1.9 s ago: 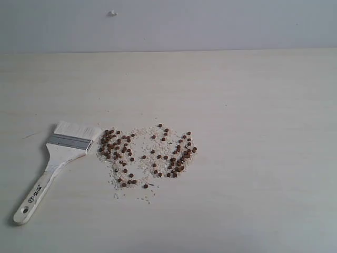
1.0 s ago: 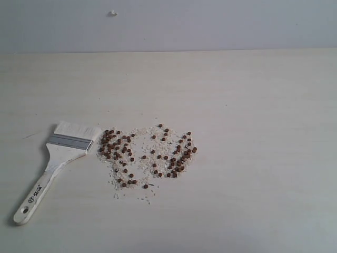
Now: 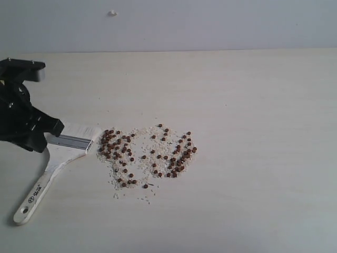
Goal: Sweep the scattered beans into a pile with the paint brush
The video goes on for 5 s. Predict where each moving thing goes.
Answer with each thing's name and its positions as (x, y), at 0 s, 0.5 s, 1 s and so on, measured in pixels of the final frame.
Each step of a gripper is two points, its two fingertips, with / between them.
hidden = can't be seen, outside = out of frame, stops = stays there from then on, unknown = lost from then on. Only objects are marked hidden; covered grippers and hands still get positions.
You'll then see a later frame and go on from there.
white paint brush: (58, 162) (58, 162) (59, 162) (60, 162) (62, 162) (63, 161) (63, 146) (64, 127) (80, 115) (94, 103) (96, 99)
robot's left gripper: (35, 146)/(44, 148) (36, 160)/(62, 170) (39, 162)/(65, 173) (50, 163)/(74, 175) (49, 168)/(73, 177) (54, 169)/(68, 174) (52, 156)/(67, 162) (54, 132)/(69, 137) (72, 121)/(84, 127) (86, 103)/(95, 112) (86, 99)/(92, 109)

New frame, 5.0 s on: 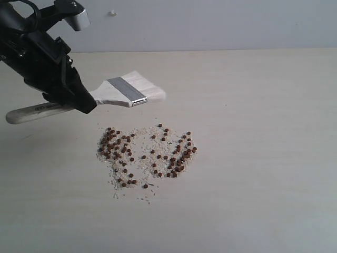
white paint brush: (96, 99) (102, 103) (107, 104) (111, 105) (119, 105) (132, 103) (143, 110) (151, 114) (154, 108) (179, 84) (204, 61)
robot's left gripper: (86, 99)/(92, 109) (92, 105)/(96, 116) (99, 105)/(103, 115) (101, 111)/(105, 120) (113, 109)/(116, 119) (124, 106)/(126, 115) (140, 118)/(141, 129) (143, 118)/(143, 130) (146, 105)/(145, 118) outside/(162, 15) outside/(157, 16)
robot's right gripper: outside outside (307, 12)/(313, 3) (253, 69)/(259, 32) (176, 152)/(165, 104) (171, 132)/(170, 83) (167, 131)/(163, 86) (171, 114)/(170, 102) (174, 110)/(173, 100) (195, 109)/(198, 100) (232, 41)/(237, 38)

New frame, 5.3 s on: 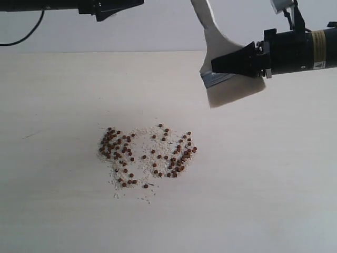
white paint brush: (219, 47) (214, 43) (205, 43) (205, 43) (205, 42) (205, 42) (206, 42) (207, 42) (208, 44) (207, 43) (206, 46)
robot's left gripper: outside outside outside/(183, 3) outside outside outside outside outside outside outside outside
robot's right gripper: (212, 67)/(213, 66) (210, 58)/(211, 58) (194, 61)/(195, 60) (194, 61)/(195, 60) (194, 60)/(195, 59) (194, 60)/(195, 59) (194, 59)/(195, 59) (194, 61)/(196, 60) (193, 57)/(197, 55) (193, 46)/(198, 43) (194, 28)/(199, 25)

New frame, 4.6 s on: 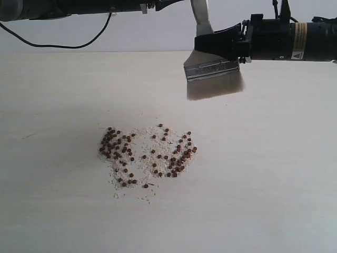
white paint brush: (207, 42) (205, 47) (204, 54) (208, 61) (211, 64) (219, 60) (246, 32) (239, 28) (231, 25) (220, 31) (209, 37)
robot's left gripper: outside outside (204, 7)/(205, 7) (214, 10)/(215, 11) (214, 13)/(215, 13) (209, 10)/(220, 17) (160, 13)/(160, 13) (121, 8)/(121, 8) (32, 1)/(32, 1) outside outside
robot's right gripper: (193, 42)/(198, 39) (194, 27)/(199, 24) (193, 33)/(197, 30) (193, 35)/(196, 33) (194, 36)/(196, 35) (204, 36)/(206, 35) outside outside outside outside outside

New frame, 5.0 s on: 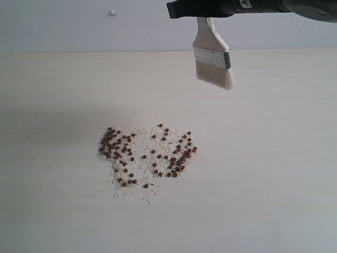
white paint brush: (209, 37) (197, 37) (186, 37) (155, 52) (112, 76) (111, 90) (121, 100) (130, 110) (116, 116) (96, 121) (112, 117)
brown beans and white grains: (146, 155) (146, 155) (146, 155) (146, 155) (146, 155) (148, 155) (152, 155) (155, 154) stops
robot's right gripper: outside outside (179, 8)/(184, 5) outside (118, 29)/(125, 31) (98, 61)/(104, 64) (121, 86)/(126, 88) (134, 80)/(140, 81) (115, 70)/(121, 72) (87, 92)/(93, 93) (107, 89)/(113, 88)

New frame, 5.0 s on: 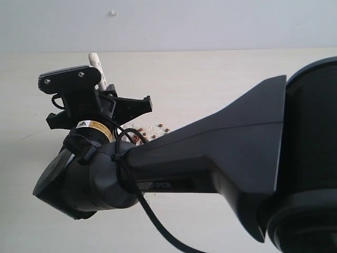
white paint brush: (112, 117) (85, 104) (105, 118) (125, 131) (140, 137) (130, 115) (131, 121) (138, 144) (144, 152) (148, 146) (155, 105)
brown beans and white grains: (155, 154) (155, 154) (157, 153) (159, 152) (160, 151) (161, 151) (161, 151) (161, 151) (161, 151) (161, 150) (161, 148)
robot's right gripper: (107, 89)/(113, 88) (74, 70)/(81, 68) (81, 119)/(87, 117) (113, 121)/(118, 121) (142, 100)/(146, 99) (122, 76)/(127, 75) (128, 88)/(133, 89) (101, 115)/(104, 112) (124, 154)/(125, 151) (126, 122)/(128, 119) (118, 97)/(121, 94)

